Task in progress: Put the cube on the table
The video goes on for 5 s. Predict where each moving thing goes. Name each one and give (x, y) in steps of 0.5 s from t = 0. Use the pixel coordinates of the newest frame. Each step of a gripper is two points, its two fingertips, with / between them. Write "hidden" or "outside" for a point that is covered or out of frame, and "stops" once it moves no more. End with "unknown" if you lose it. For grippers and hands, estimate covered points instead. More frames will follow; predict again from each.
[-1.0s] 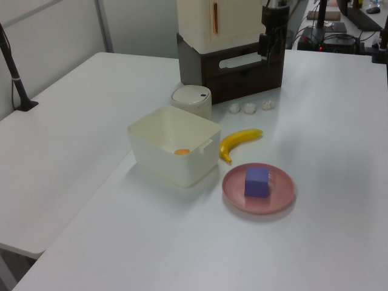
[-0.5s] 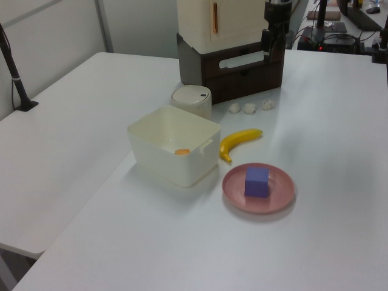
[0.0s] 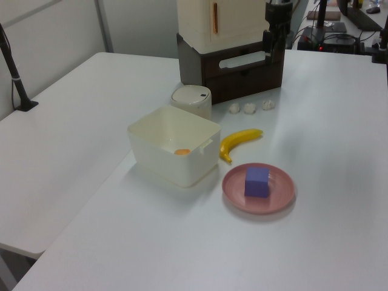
purple cube: (257, 182) (257, 182) (257, 182) (257, 182) (257, 183) (257, 183) (268, 150) (273, 123) (282, 127) stops
gripper: (280, 50)/(269, 62) (283, 54)/(272, 66) (275, 82)/(268, 96) (263, 116)/(260, 132) (253, 150)/(251, 169) (255, 173)/(254, 189) (262, 153)/(262, 164) (274, 109)/(274, 118) (271, 95)/(268, 109) (291, 41)/(285, 52) unknown

